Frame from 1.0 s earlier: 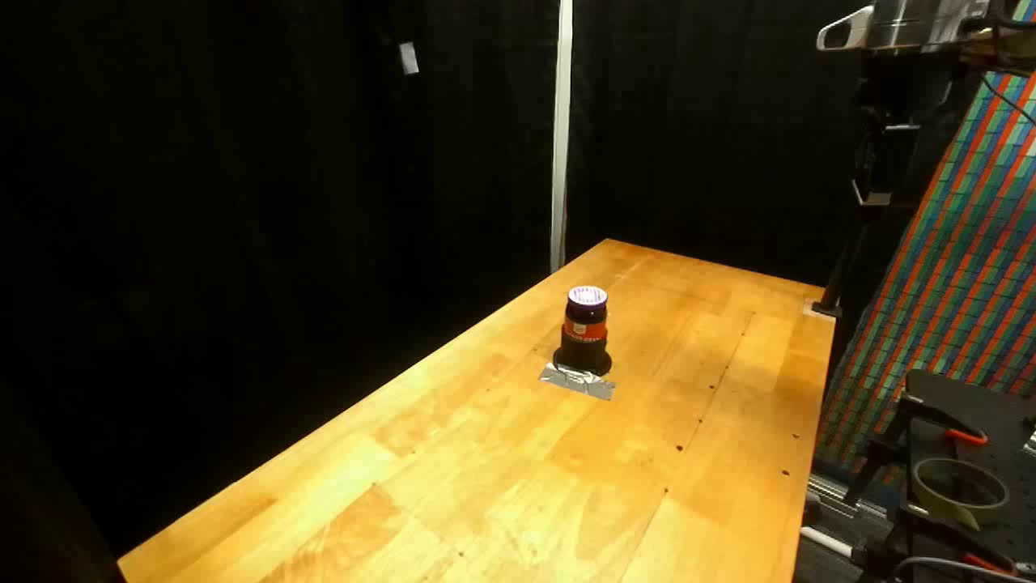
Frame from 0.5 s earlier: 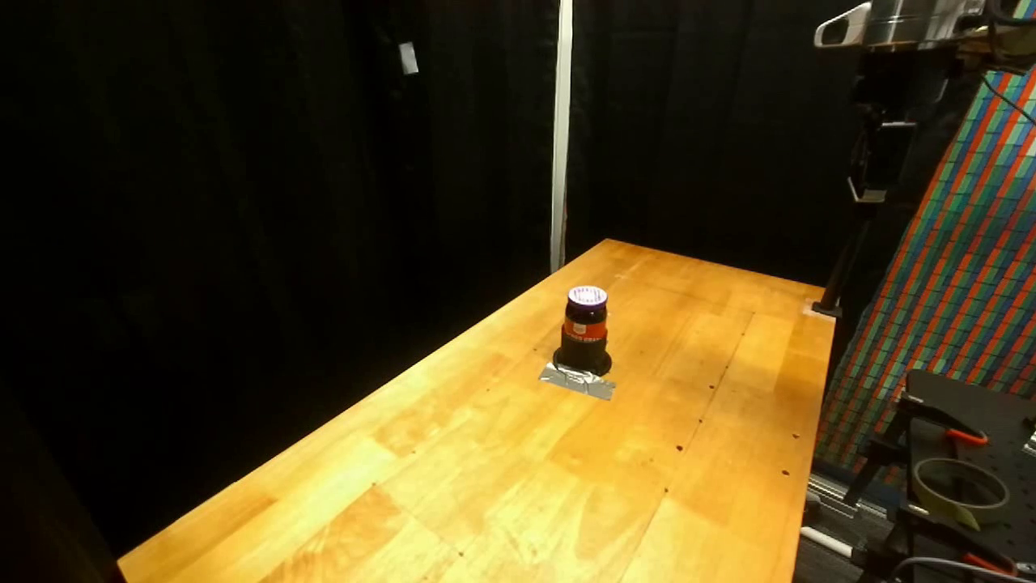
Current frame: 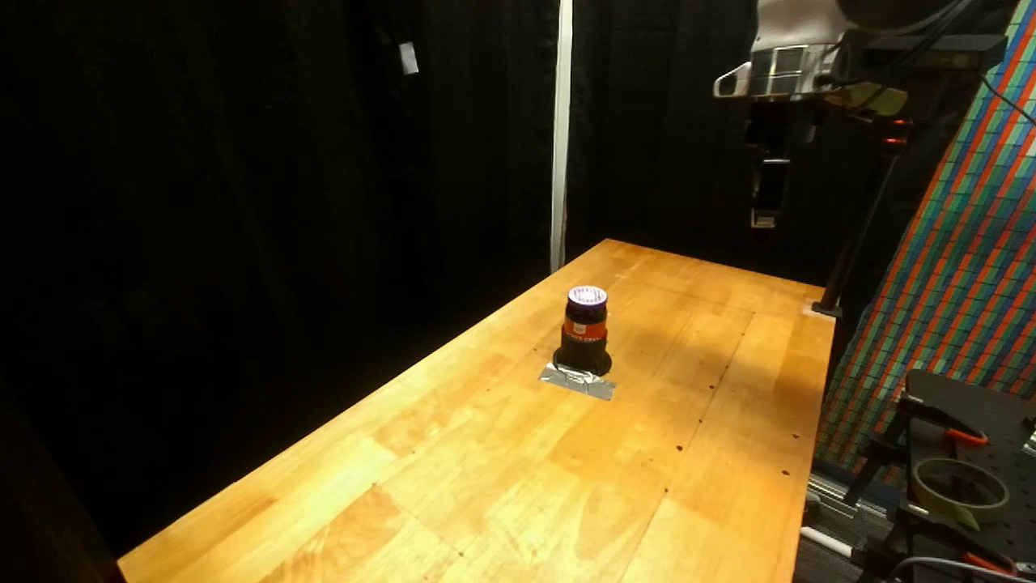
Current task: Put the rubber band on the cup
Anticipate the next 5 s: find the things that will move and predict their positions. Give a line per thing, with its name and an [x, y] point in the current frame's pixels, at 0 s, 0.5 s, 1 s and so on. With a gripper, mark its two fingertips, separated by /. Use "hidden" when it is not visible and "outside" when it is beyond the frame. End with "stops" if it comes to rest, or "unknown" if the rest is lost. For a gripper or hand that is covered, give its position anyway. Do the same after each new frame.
thin tan rubber band: [762, 220] [649, 256] [580, 282] [560, 292] [563, 297] [574, 300] [583, 307] [588, 312] [593, 316] [597, 320] [610, 312]
gripper: [759, 223]/[761, 241] [658, 255]/[649, 270] [590, 278]/[578, 295] [569, 287]/[555, 305] [574, 291]/[559, 309] [588, 300]/[573, 319] [594, 306]/[579, 327] [598, 304]/[580, 328] [620, 310]/[600, 335] [629, 318]/[614, 341] [645, 326]/[642, 335]

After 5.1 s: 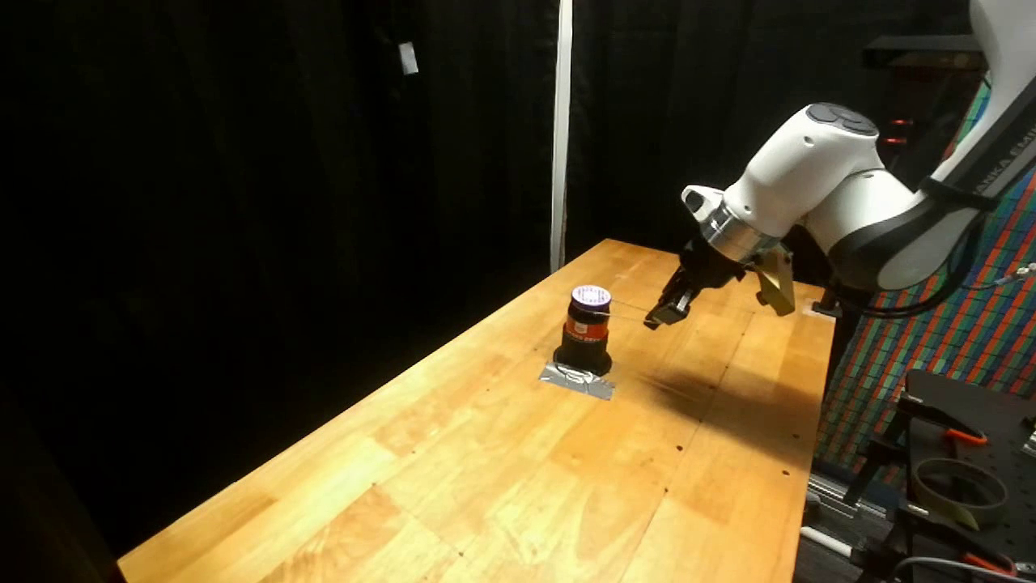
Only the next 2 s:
thin tan rubber band: [612, 311] [612, 296] [620, 314] [592, 311] [586, 311]
gripper: [649, 323]/[647, 328] [642, 286]/[641, 290] [664, 334]/[663, 340] [662, 316]/[659, 322] [665, 289]/[651, 310]

